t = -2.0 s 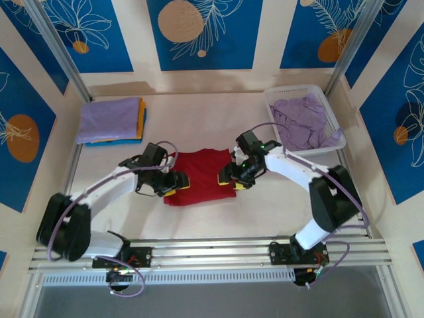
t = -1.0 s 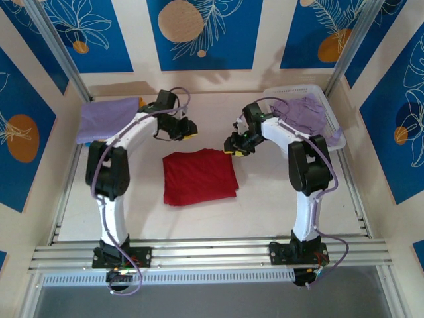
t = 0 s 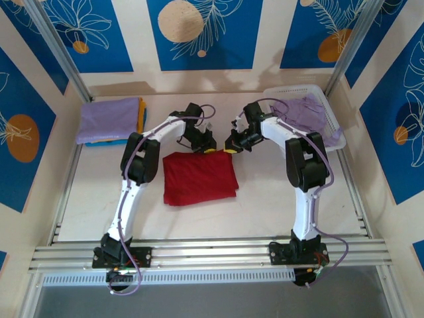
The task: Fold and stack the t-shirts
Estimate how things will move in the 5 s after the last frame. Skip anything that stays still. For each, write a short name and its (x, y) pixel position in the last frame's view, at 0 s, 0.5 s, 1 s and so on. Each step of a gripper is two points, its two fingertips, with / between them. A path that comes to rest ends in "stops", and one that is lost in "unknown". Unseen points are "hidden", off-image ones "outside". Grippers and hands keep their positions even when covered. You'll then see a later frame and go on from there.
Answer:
folded red t-shirt: (199, 177) (200, 176) (201, 176) (203, 176) (205, 176) (205, 176) (204, 176) (199, 169) (195, 157) (195, 147) (198, 146)
robot's left gripper: (216, 152)/(217, 152) (216, 159)/(217, 159) (217, 160)/(217, 160) (216, 161)/(216, 161) (199, 155)/(207, 152) (170, 161)/(181, 159) (173, 165)/(175, 165) (170, 147)/(170, 147) (177, 132)/(177, 132) (189, 114)/(189, 114) (186, 119)/(195, 115)
robot's right gripper: (224, 150)/(225, 150) (220, 143)/(220, 143) (224, 145)/(225, 145) (225, 141)/(225, 142) (224, 148)/(224, 148) (224, 148)/(224, 148) (226, 148)/(226, 148) (227, 149)/(228, 149) (233, 153)/(233, 153) (234, 154)/(234, 155) (233, 155)/(239, 159)

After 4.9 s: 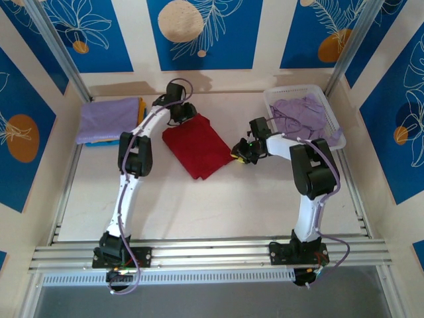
folded red t-shirt: (198, 146) (198, 146) (197, 151) (196, 155) (195, 156) (195, 156) (194, 157) (174, 137) (156, 107) (150, 101) (133, 98)
robot's left gripper: (188, 117)/(194, 114) (178, 123)/(189, 120) (178, 144)/(189, 141) (169, 157)/(182, 154) (166, 148)/(179, 150) (171, 153)/(180, 154) (174, 153)/(175, 154) (161, 125)/(162, 125) (154, 92)/(154, 92) (135, 83)/(135, 83) (121, 81)/(122, 82)
robot's right gripper: (233, 155)/(237, 158) (232, 146)/(241, 152) (211, 150)/(220, 155) (217, 140)/(226, 145) (221, 143)/(231, 148) (230, 144)/(239, 149) (233, 140)/(243, 146) stops

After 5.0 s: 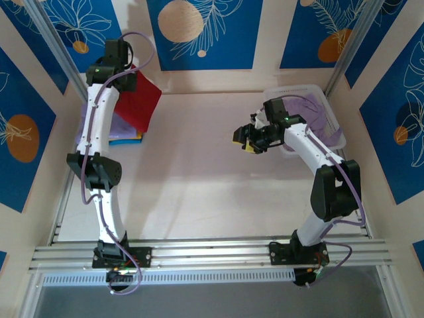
folded red t-shirt: (133, 98) (129, 97) (123, 96) (118, 102) (117, 104) (116, 101) (115, 106) (114, 110) (115, 114) stops
robot's left gripper: (121, 81)/(122, 82) (118, 80)/(119, 80) (109, 78)/(109, 78) (105, 87)/(106, 87) (106, 90)/(106, 90) (108, 83)/(109, 83) (110, 90)/(111, 90) (103, 96)/(103, 96) (96, 102)/(96, 102) (91, 109)/(91, 108) (88, 112)/(88, 112)
robot's right gripper: (233, 142)/(243, 148) (229, 144)/(239, 150) (228, 143)/(238, 148) (228, 141)/(238, 146) (227, 139)/(237, 144) (227, 139)/(238, 144) (228, 139)/(239, 144) (229, 139)/(240, 144) (226, 140)/(237, 145) (222, 138)/(233, 144) (221, 140)/(232, 145)

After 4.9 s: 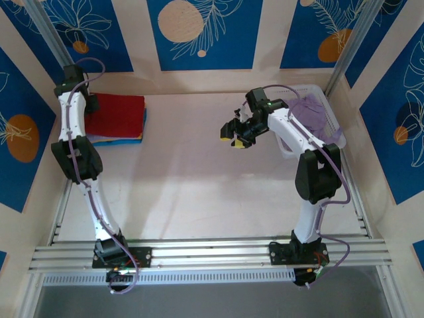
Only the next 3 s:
white plastic basket: (304, 121) (304, 121) (304, 121) (304, 121) (305, 120) (308, 114) (310, 111)
crumpled purple t-shirt: (303, 124) (303, 124) (303, 124) (303, 124) (304, 123) (308, 118) (310, 115)
robot's left gripper: (87, 111)/(88, 110) (86, 116)/(87, 116) (77, 114)/(91, 111) (78, 107)/(102, 101) (125, 133)/(148, 132) (126, 145)/(149, 146) (125, 160)/(148, 161)
robot's right gripper: (221, 140)/(232, 145) (221, 139)/(232, 145) (221, 138)/(232, 143) (232, 129)/(251, 137) (253, 149)/(275, 150) (271, 142)/(294, 143) (272, 138)/(295, 137)

